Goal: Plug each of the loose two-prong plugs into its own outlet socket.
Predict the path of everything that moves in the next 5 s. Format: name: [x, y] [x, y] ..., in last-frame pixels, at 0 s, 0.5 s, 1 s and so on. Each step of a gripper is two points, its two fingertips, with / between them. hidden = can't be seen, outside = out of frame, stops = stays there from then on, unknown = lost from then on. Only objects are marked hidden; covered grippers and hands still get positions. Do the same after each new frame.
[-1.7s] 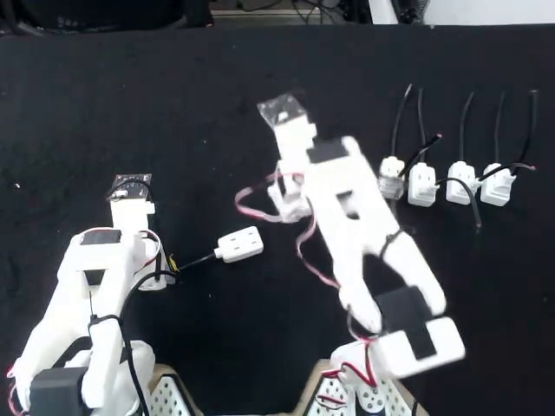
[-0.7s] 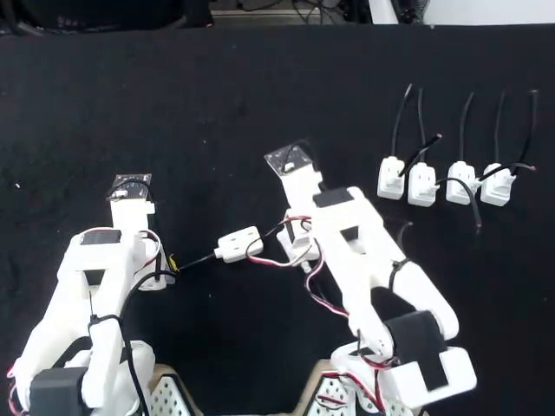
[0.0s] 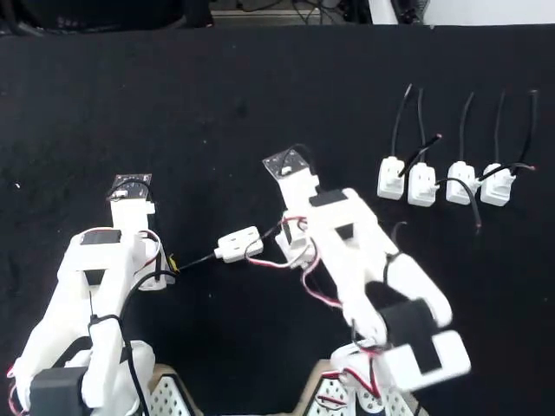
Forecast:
white two-prong plug with black cord: [301, 258] [288, 228] [266, 209] [211, 232] [213, 236] [211, 235] [210, 233] [208, 236] [206, 242] [204, 248] [206, 249]
left gripper: [173, 277]/[173, 267] [171, 244]/[169, 234] [169, 214]/[163, 208] [173, 202]/[156, 208] [209, 212]/[165, 211] [204, 229]/[194, 231] [194, 223]/[187, 225] [191, 219]/[184, 221] [193, 219]/[187, 221] stops
right gripper: [296, 259]/[310, 252] [284, 232]/[297, 224] [263, 215]/[275, 205] [207, 238]/[218, 227] [209, 242]/[219, 230] [208, 242]/[218, 230] [207, 241]/[218, 229] [205, 243]/[216, 231] [203, 249]/[214, 236] [200, 255]/[212, 242] [202, 255]/[213, 242]

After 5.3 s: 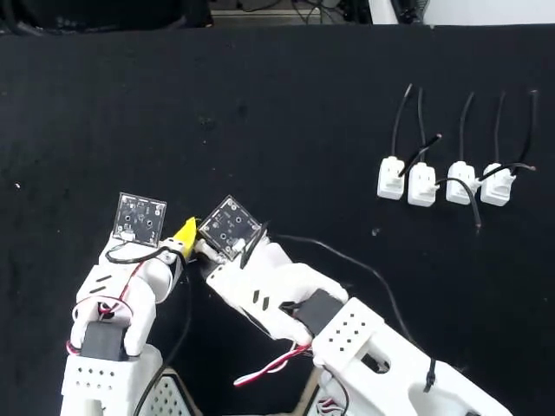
white outlet socket with black cord: hidden [239, 244] [239, 244] [248, 246] [260, 250] stops
white two-prong plug with black cord: [206, 249] [216, 237] [260, 213] [289, 204] [290, 209] [279, 215] [277, 226] [275, 235] [274, 237] [274, 237] [277, 233]
left gripper: [195, 218]/[189, 220] [182, 205]/[175, 208] [191, 221]/[185, 219] [216, 245]/[215, 235] [222, 262]/[222, 249] [173, 270]/[172, 259] [163, 273]/[163, 264] stops
right gripper: [202, 255]/[213, 242] [212, 244]/[224, 232] [256, 220]/[270, 210] [282, 210]/[297, 202] [283, 213]/[298, 206] [273, 220]/[287, 211] [271, 229]/[284, 221] [268, 237]/[282, 229] stops

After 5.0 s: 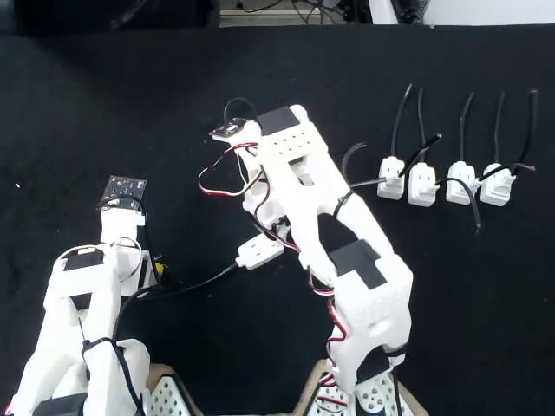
white two-prong plug with black cord: [277, 233] [277, 234] [276, 232] [273, 231] [271, 230] [268, 230] [268, 235] [269, 241] [267, 242] [265, 244] [256, 241]
right gripper: [271, 236]/[284, 228] [271, 236]/[284, 229] [269, 235]/[283, 227] [266, 234]/[280, 226] [264, 234]/[278, 226] [261, 233]/[275, 225] [261, 238]/[275, 231] [262, 244]/[276, 236] [260, 244]/[274, 237] [258, 246]/[272, 238] [249, 245]/[263, 236]

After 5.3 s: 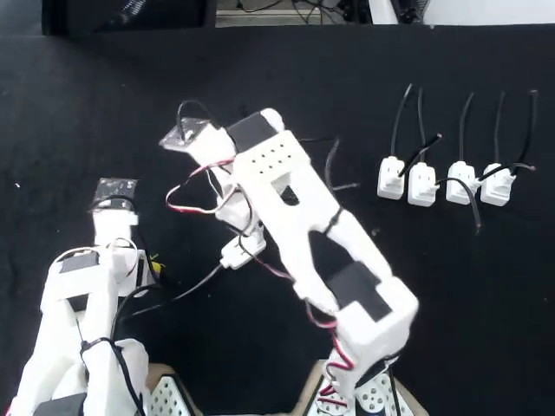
white outlet socket with black cord: [243, 249] [240, 251] [247, 247] [306, 203] [356, 169] [356, 176] [355, 183] stops
white two-prong plug with black cord: [250, 240] hidden hidden hidden [360, 174] [360, 179] [359, 185] stops
left gripper: [161, 274]/[161, 265] [129, 267]/[127, 258] [110, 263]/[106, 254] [110, 263]/[106, 254] [110, 263]/[106, 254] [110, 263]/[106, 254] [110, 263]/[106, 254] [112, 265]/[105, 256] [114, 260]/[104, 255] [123, 252]/[115, 250] [135, 263]/[127, 260]
right gripper: [244, 244]/[257, 235] [243, 252]/[249, 239] [248, 252]/[252, 237] [304, 211]/[314, 202] [354, 167]/[371, 165] [353, 150]/[374, 149] [352, 134]/[378, 132] [356, 137]/[389, 135] [376, 181]/[412, 180] [393, 237]/[417, 237] [386, 271]/[402, 271]

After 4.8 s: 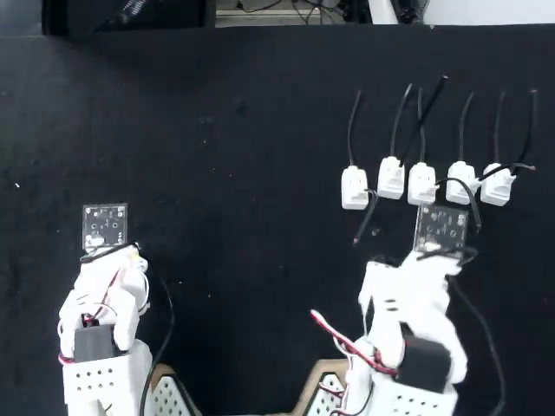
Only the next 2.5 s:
left gripper: [137, 255]/[128, 252] [136, 271]/[127, 268] [138, 276]/[130, 274] stops
right gripper: [388, 266]/[406, 266] [385, 276]/[400, 275] stops

